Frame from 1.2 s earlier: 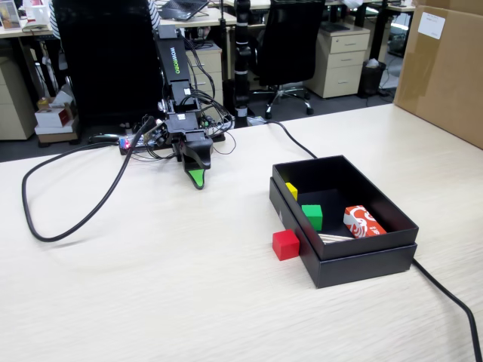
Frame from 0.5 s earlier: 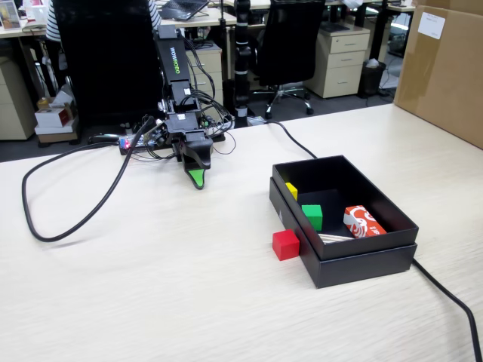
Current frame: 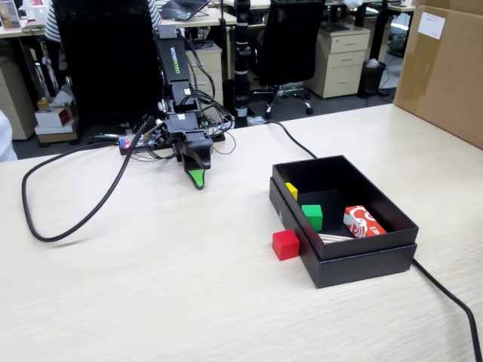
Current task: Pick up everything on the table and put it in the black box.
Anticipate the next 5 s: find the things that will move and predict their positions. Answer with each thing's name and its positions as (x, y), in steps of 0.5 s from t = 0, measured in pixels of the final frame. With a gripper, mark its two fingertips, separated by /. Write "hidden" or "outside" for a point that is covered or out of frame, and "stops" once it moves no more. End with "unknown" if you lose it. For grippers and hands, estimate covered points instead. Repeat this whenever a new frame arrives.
red cube: (286, 245) (286, 245) (286, 245) (286, 245) (286, 245) (285, 241) (306, 130) (324, 156) (327, 181) (325, 196) (325, 199)
black robot gripper: (200, 188)/(207, 168) (205, 177)/(212, 164) (226, 165)/(234, 152) (254, 192)/(266, 188) (275, 236)/(291, 245) (276, 242)/(288, 252) (296, 138)/(311, 138) (316, 162)/(332, 167) (318, 178)/(340, 184) (315, 182)/(345, 187) (264, 181)/(286, 176)

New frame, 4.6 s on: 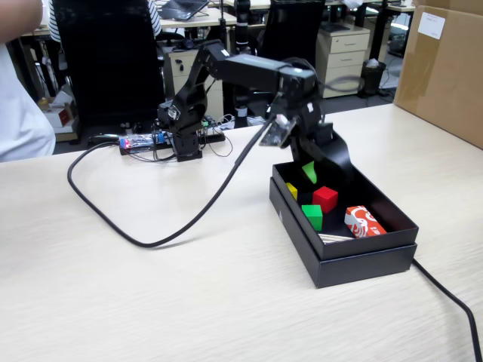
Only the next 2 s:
black robot gripper: (315, 183)/(346, 187) (251, 180)/(271, 174) (200, 180)/(208, 164) (197, 189)/(203, 169) (197, 189)/(203, 169)

